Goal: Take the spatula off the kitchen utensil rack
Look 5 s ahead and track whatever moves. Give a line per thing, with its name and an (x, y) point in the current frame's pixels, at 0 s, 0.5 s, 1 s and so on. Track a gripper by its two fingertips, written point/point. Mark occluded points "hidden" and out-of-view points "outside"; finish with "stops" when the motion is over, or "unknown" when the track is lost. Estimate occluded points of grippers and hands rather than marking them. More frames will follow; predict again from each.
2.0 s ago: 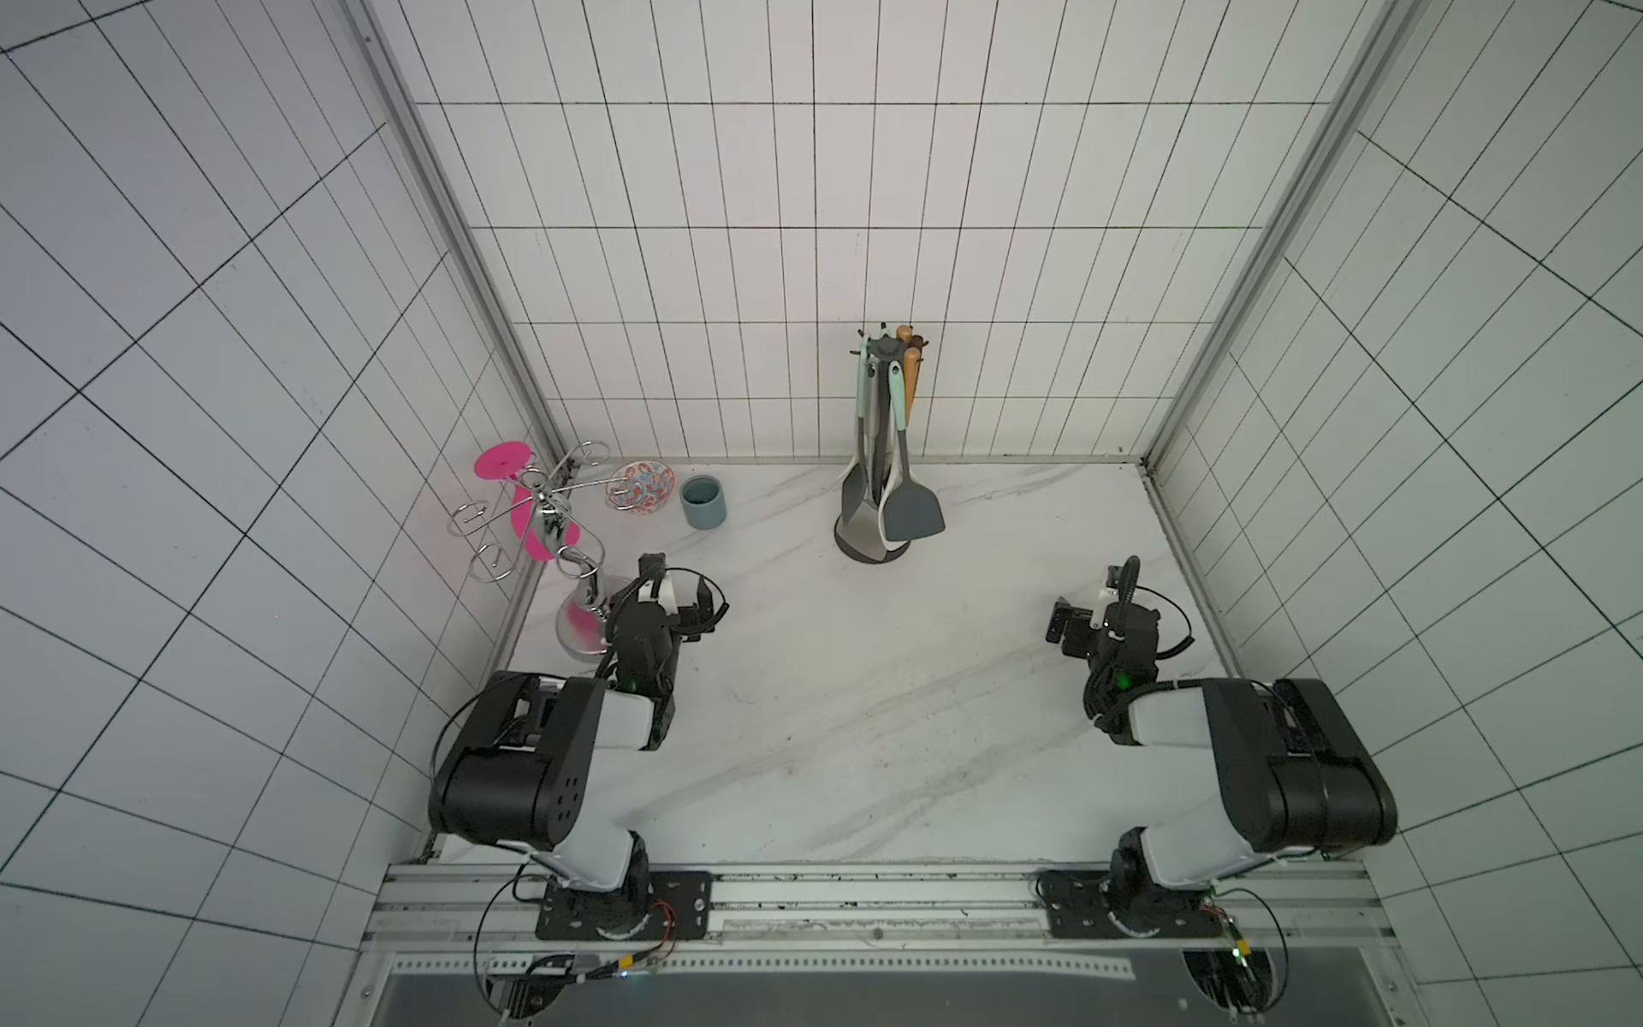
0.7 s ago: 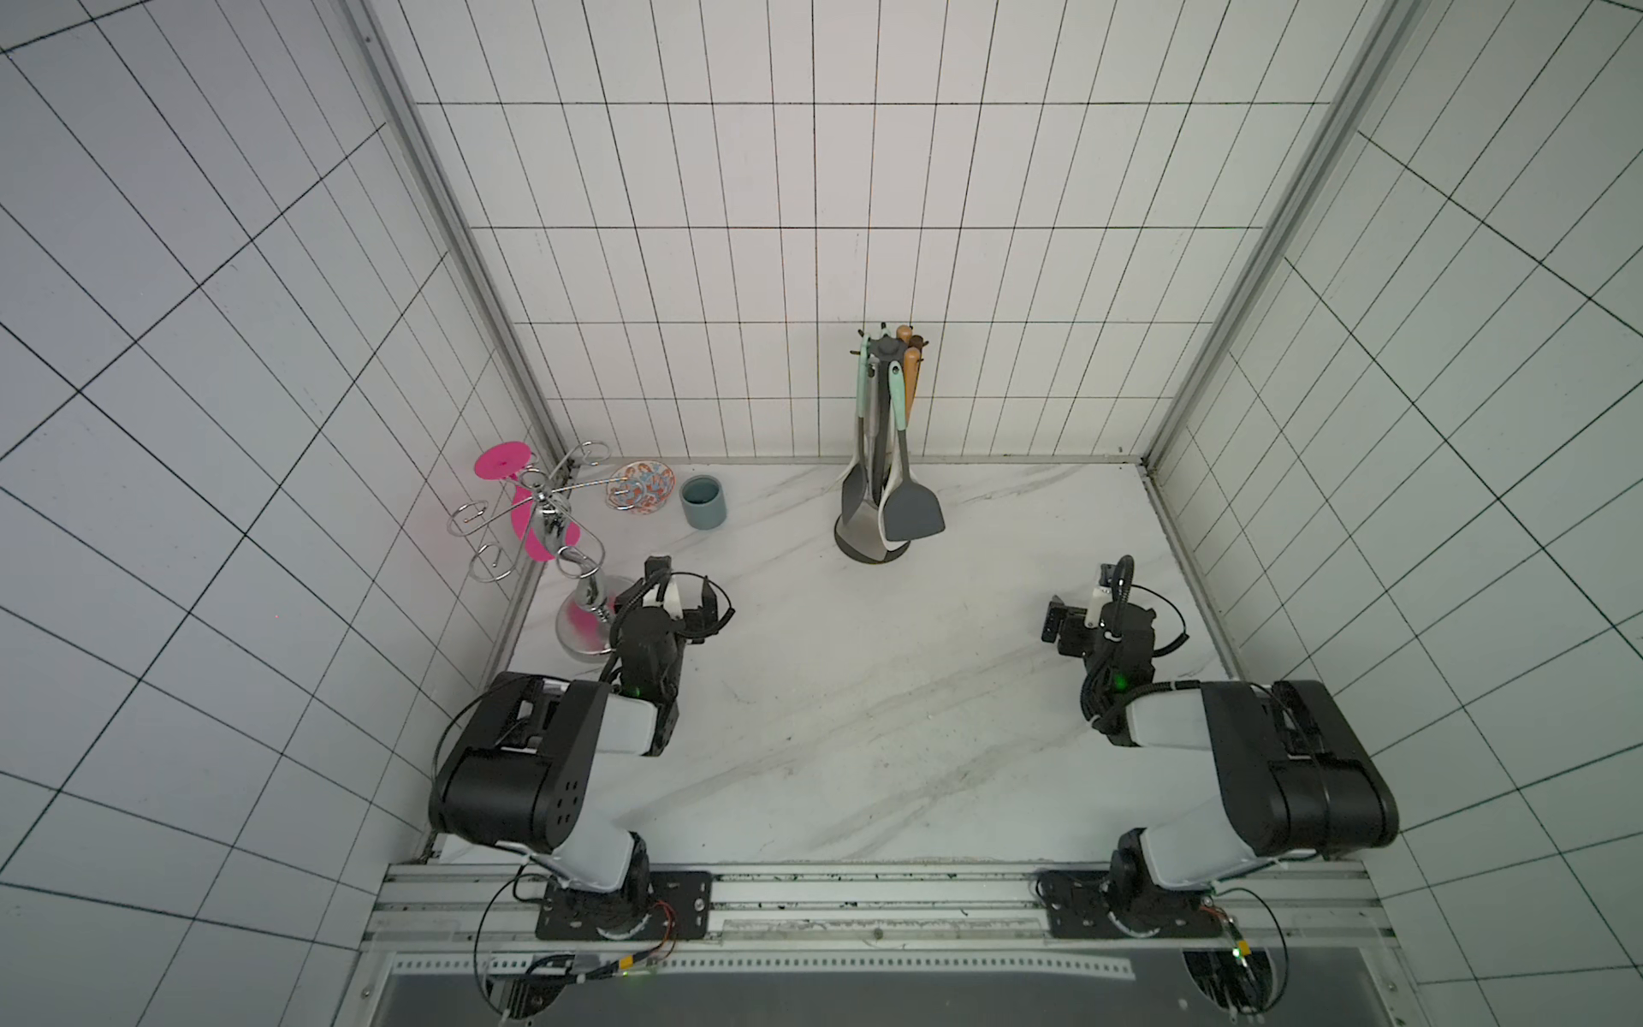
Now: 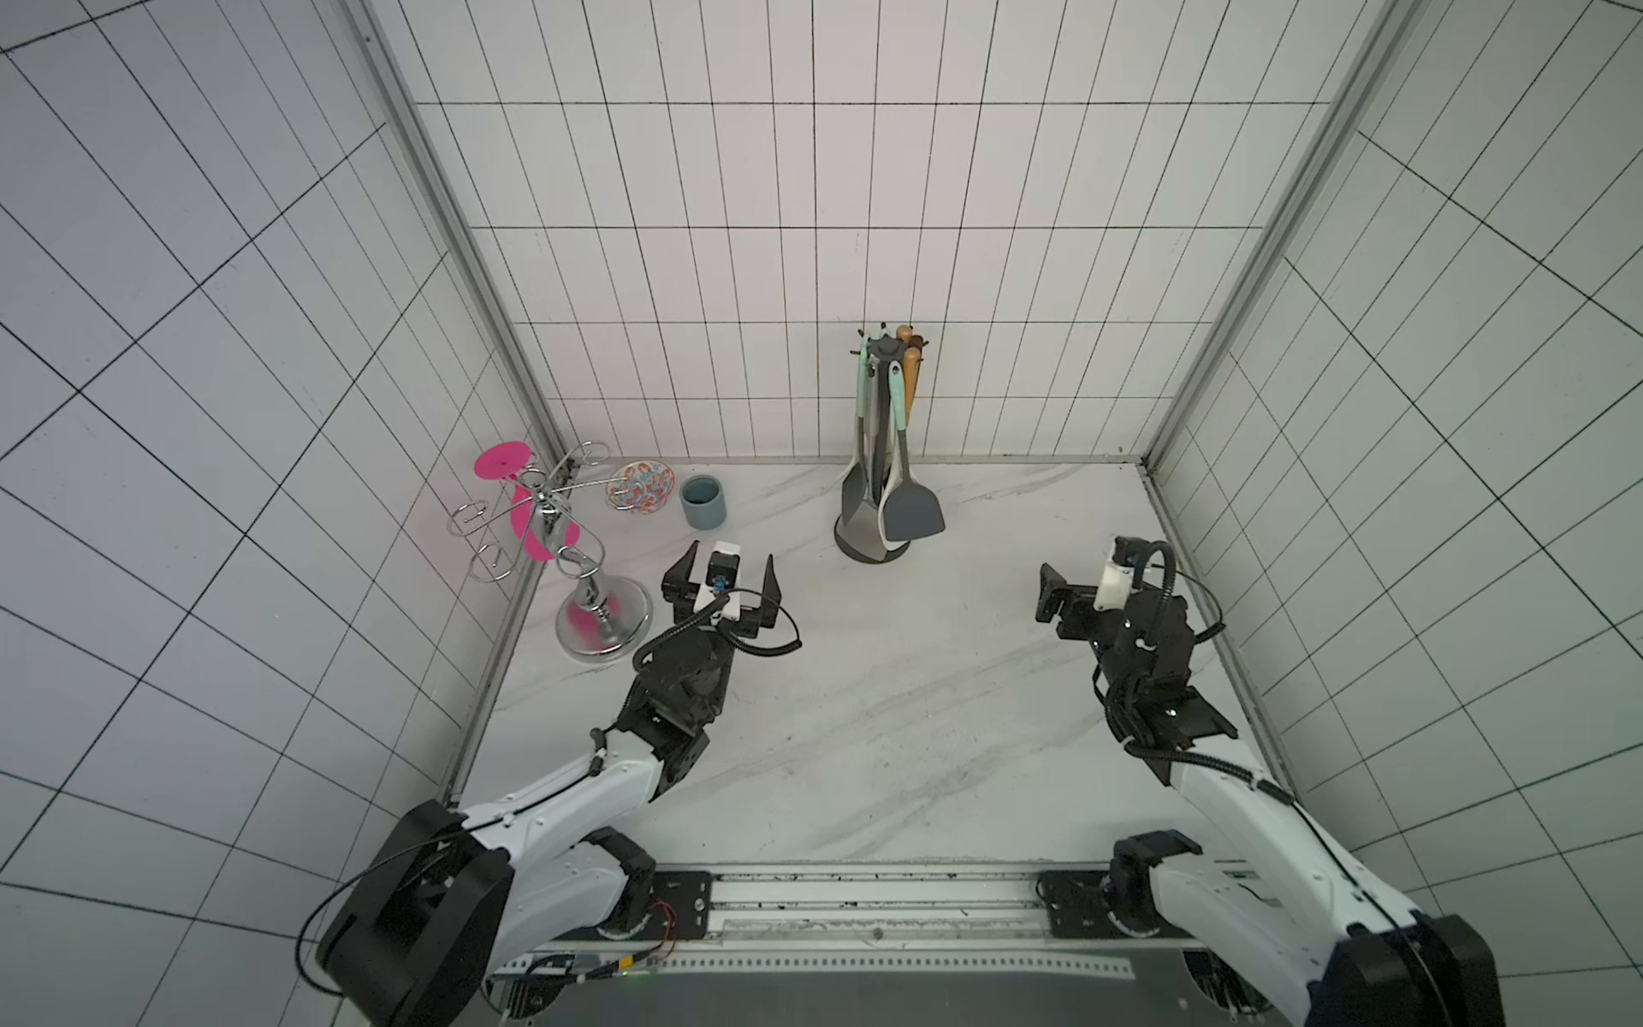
cream spatula with wooden handle: (899, 449) (899, 449) (899, 449) (899, 449) (899, 449) (899, 449) (899, 449) (894, 447) (886, 452) (870, 457) (863, 470)
robot's left gripper: (696, 544)/(766, 557) (746, 574)/(814, 597) (782, 596)/(841, 630) (770, 621)/(827, 631) (782, 615)/(836, 624) (788, 615)/(841, 624) (799, 617)/(850, 627) stops
robot's right gripper: (1042, 569)/(1111, 574) (1052, 593)/(1112, 604) (1032, 606)/(1079, 634) (978, 615)/(1021, 630) (949, 550)/(985, 553) (911, 484)/(938, 477) (897, 467)/(917, 460) (894, 466)/(899, 464) (886, 478)/(891, 476) (901, 474)/(906, 471) (902, 487)/(905, 485)

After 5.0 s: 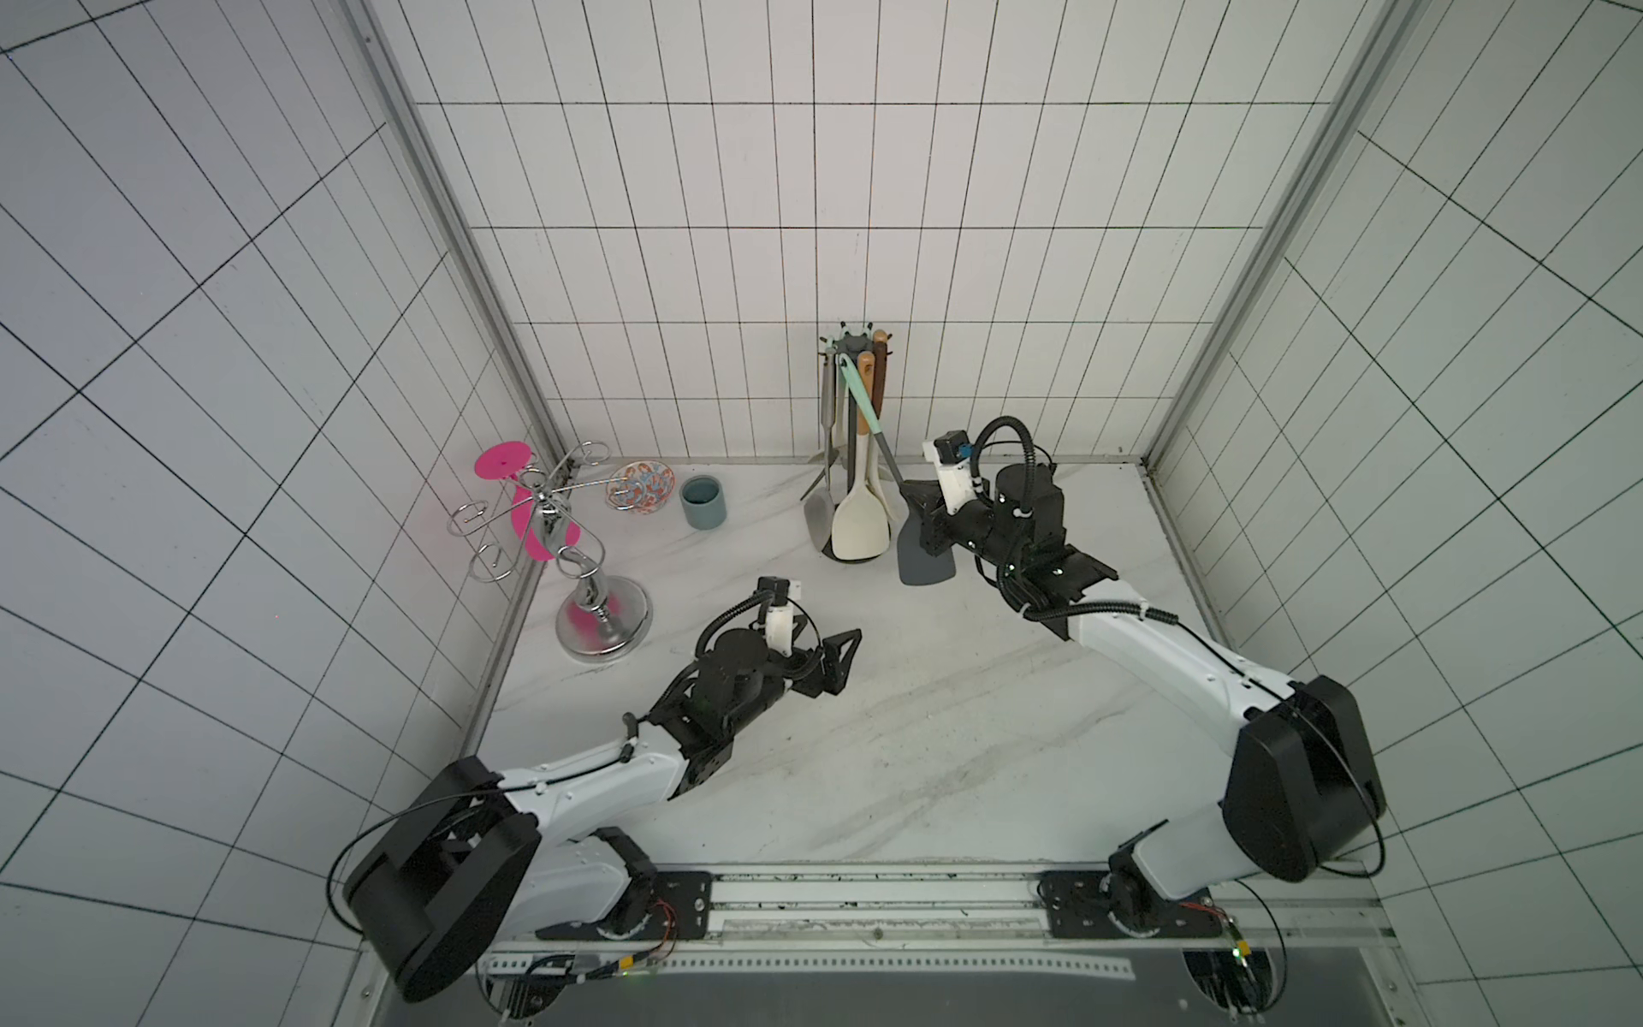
grey spatula with mint handle: (906, 496) (898, 497) (890, 510) (883, 545) (877, 579) (883, 603) (919, 625) (934, 626) (918, 605) (902, 593) (925, 586)
robot's left gripper: (807, 619)/(859, 634) (804, 609)/(857, 625) (812, 490)/(854, 495) (798, 466)/(821, 470) (801, 462)/(803, 464) (802, 487)/(804, 488) (861, 518)/(866, 521) (896, 527)/(902, 531) (865, 522)/(871, 526) (833, 545)/(839, 548) (814, 555)/(825, 560)
robot's right gripper: (902, 487)/(905, 485) (891, 492)/(894, 491) (889, 492)/(892, 489) (873, 536)/(874, 534) (865, 570)/(866, 567) (866, 579)/(877, 562) (915, 591)/(949, 594) (946, 585)/(962, 633) (906, 553)/(892, 616) (872, 584)/(865, 614) (878, 551)/(876, 556)

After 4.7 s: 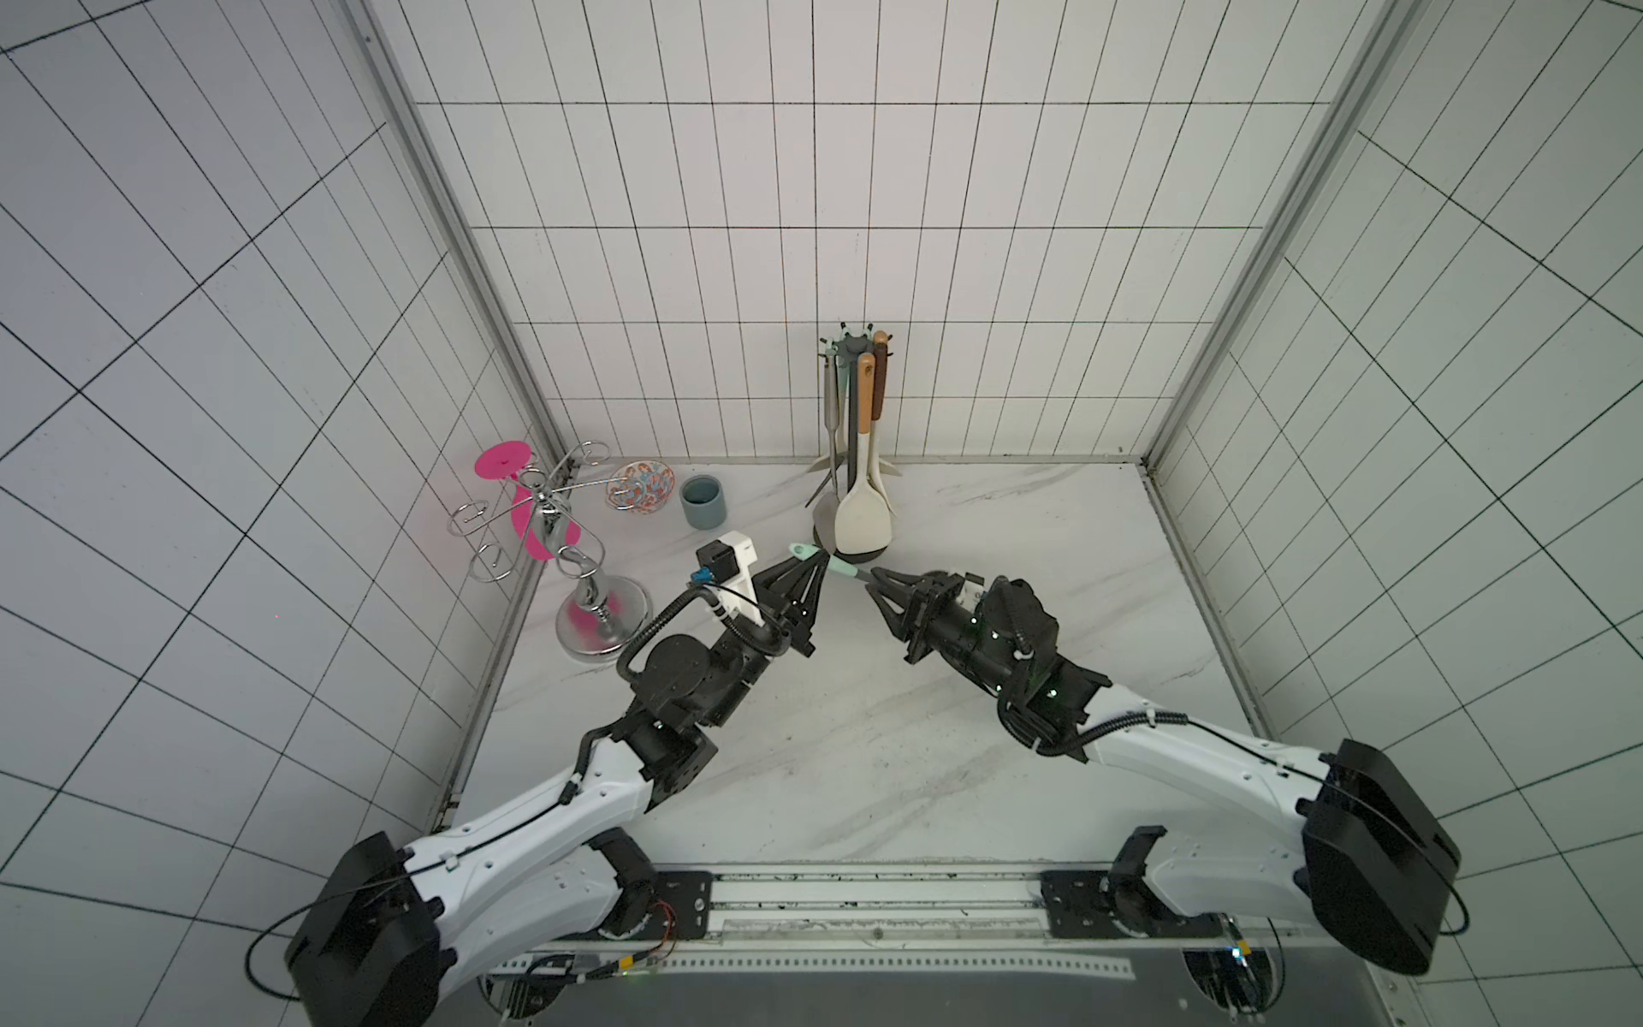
grey spatula with mint handle: (896, 588) (945, 585) (993, 582) (1031, 582) (1068, 575) (1123, 601) (1137, 609) stops
robot's left gripper: (820, 550)/(826, 553) (805, 558)/(847, 577) (787, 574)/(844, 591) (779, 589)/(840, 603) (767, 627)/(827, 636) (778, 631)/(837, 641) (783, 634)/(841, 644) (783, 632)/(840, 642) (790, 630)/(846, 645) stops
robot's right gripper: (869, 578)/(865, 591) (887, 569)/(886, 574) (990, 593)/(993, 597) (1026, 611)/(1032, 611) (1061, 591)/(1067, 590) (1135, 623)/(1141, 622) (1142, 636)/(1152, 634) (1137, 628)/(1171, 621) (1087, 559)/(1159, 551) (959, 598)/(1027, 588) (943, 635)/(1005, 624)

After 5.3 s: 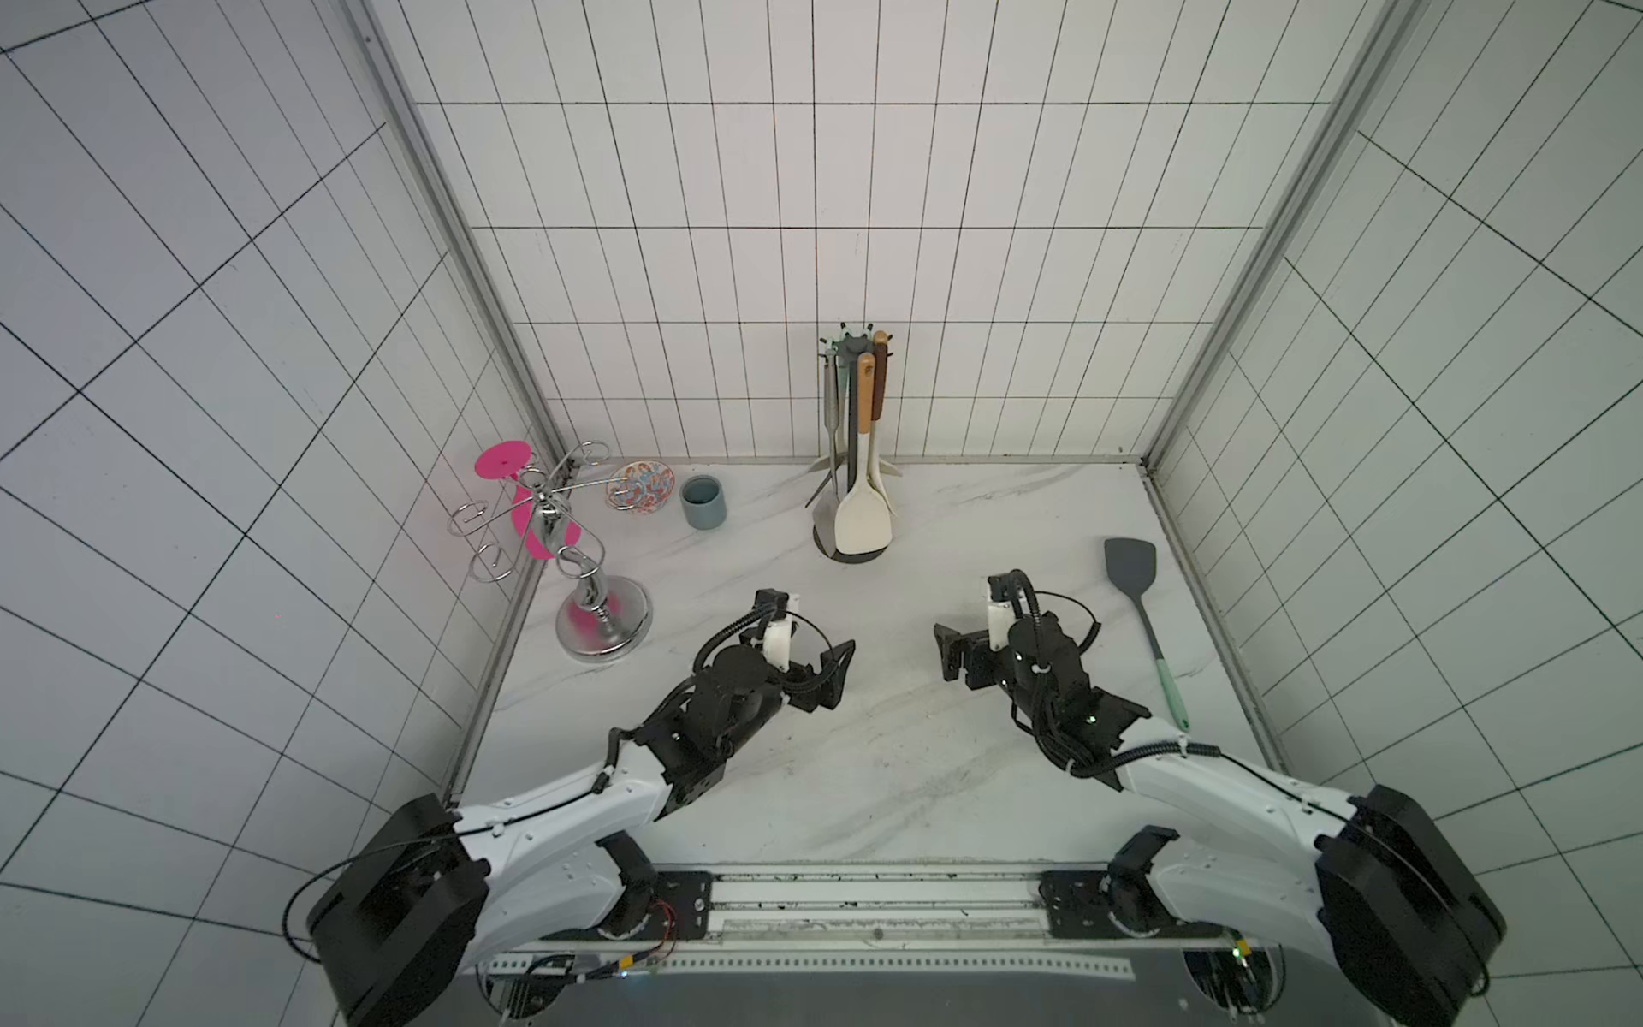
cream spatula with wooden handle: (863, 470) (863, 470) (863, 470) (863, 470) (862, 470) (861, 468) (861, 468) (865, 474) (886, 475) (904, 579) (913, 656)
robot's left gripper: (796, 626)/(853, 645) (794, 601)/(854, 612) (763, 609)/(820, 611) (748, 612)/(801, 608) (748, 608)/(801, 605) (748, 608)/(801, 605) (749, 608)/(801, 605) (748, 605)/(800, 602) (746, 603)/(799, 601) (757, 593)/(806, 599) (774, 594)/(809, 598)
robot's right gripper: (936, 629)/(997, 616) (928, 627)/(987, 621) (914, 608)/(948, 601) (860, 498)/(890, 491) (849, 448)/(877, 441) (853, 440)/(875, 435) (856, 436)/(865, 433) (858, 438)/(867, 435) (882, 442)/(892, 437) (889, 533)/(896, 525) (879, 648)/(881, 638)

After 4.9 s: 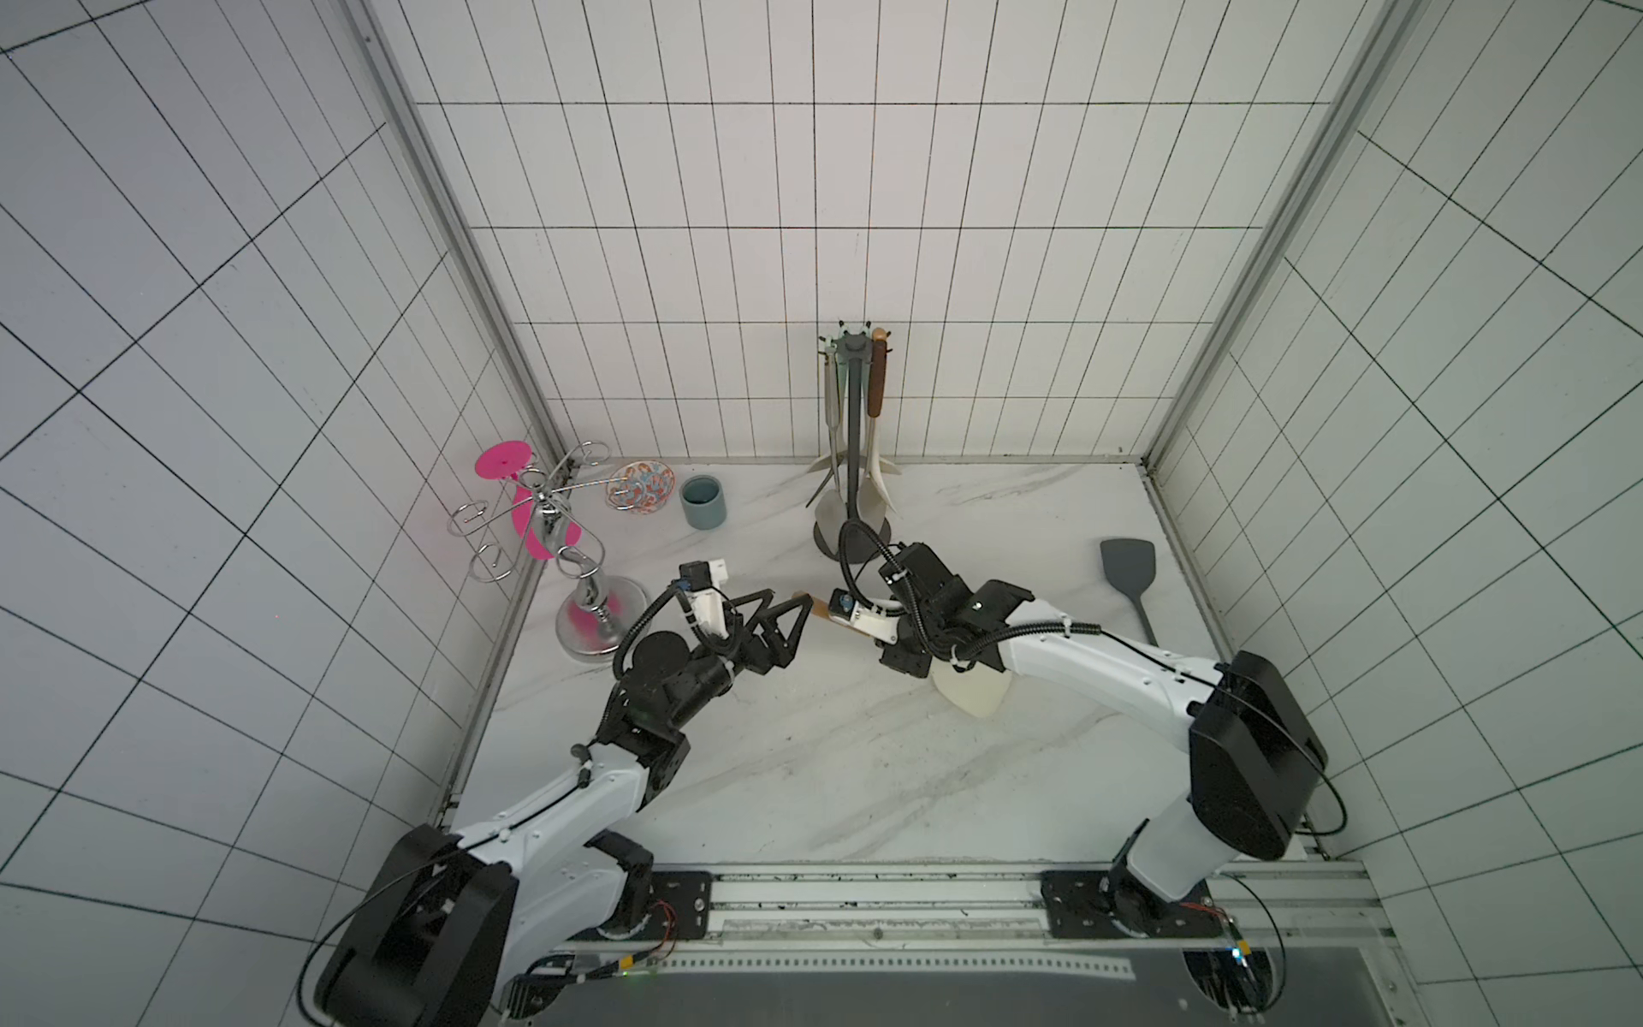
cream spatula with wooden handle: (914, 655) (911, 662) (916, 665) (905, 661) (893, 657) (929, 631) (973, 597) (1018, 564) (1059, 597) (1085, 615) (1086, 613)
robot's left gripper: (770, 593)/(809, 599) (806, 606)/(815, 607) (812, 601)/(816, 602) (802, 604)/(806, 605) (787, 603)/(792, 604) stops
robot's right gripper: (880, 640)/(883, 629) (878, 657)/(880, 646) (878, 656)/(885, 631) (869, 605)/(927, 591) (856, 622)/(889, 681) (859, 639)/(875, 680) (879, 612)/(880, 617) (959, 575)/(961, 582) (1053, 617)/(1061, 619) (1086, 635)/(1094, 634) (1085, 626)/(1092, 625)

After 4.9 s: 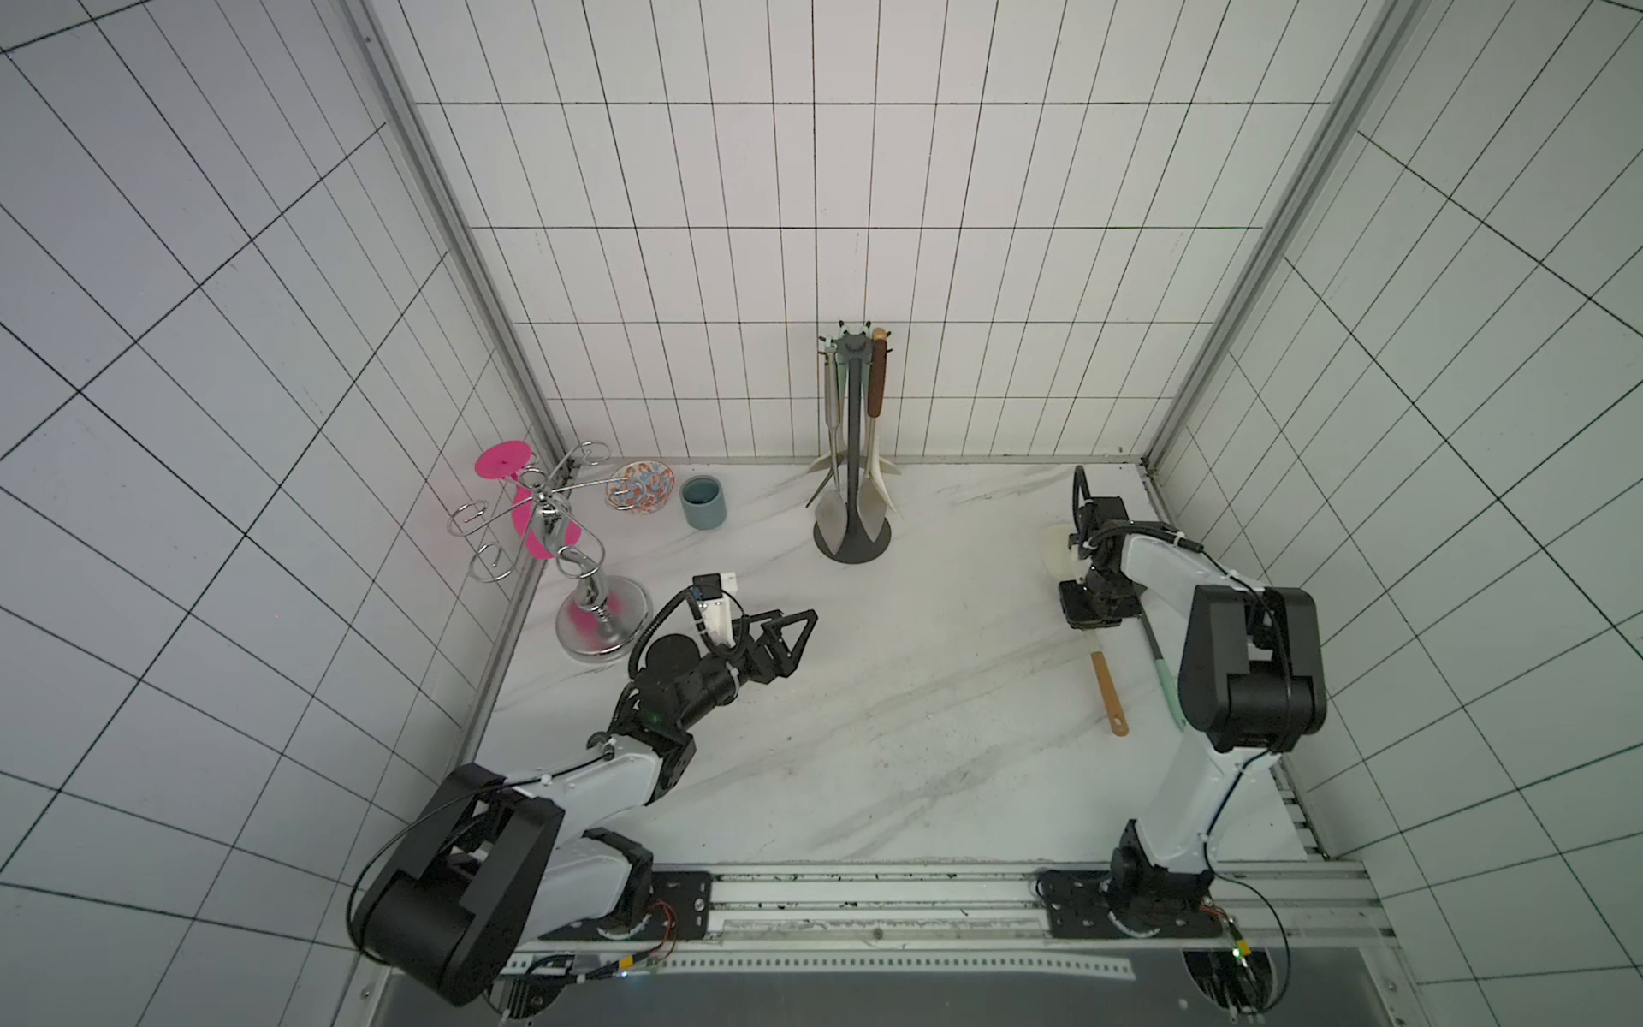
robot's left gripper: (780, 614)/(815, 615) (781, 615)/(815, 616) (780, 612)/(815, 615) (772, 603)/(808, 610) (728, 593)/(767, 608) (727, 603)/(769, 611) (747, 618)/(791, 619) (765, 616)/(807, 617) (771, 614)/(812, 616) stops
robot's right gripper: (1085, 626)/(1092, 625) (1090, 624)/(1097, 624) (1080, 620)/(1098, 619) (1076, 572)/(1126, 571) (1050, 577)/(1123, 573) (1036, 620)/(1098, 622) (1008, 581)/(1057, 590) (942, 506)/(962, 510) (888, 436)/(898, 434) (864, 423)/(873, 420) (860, 432)/(873, 427)

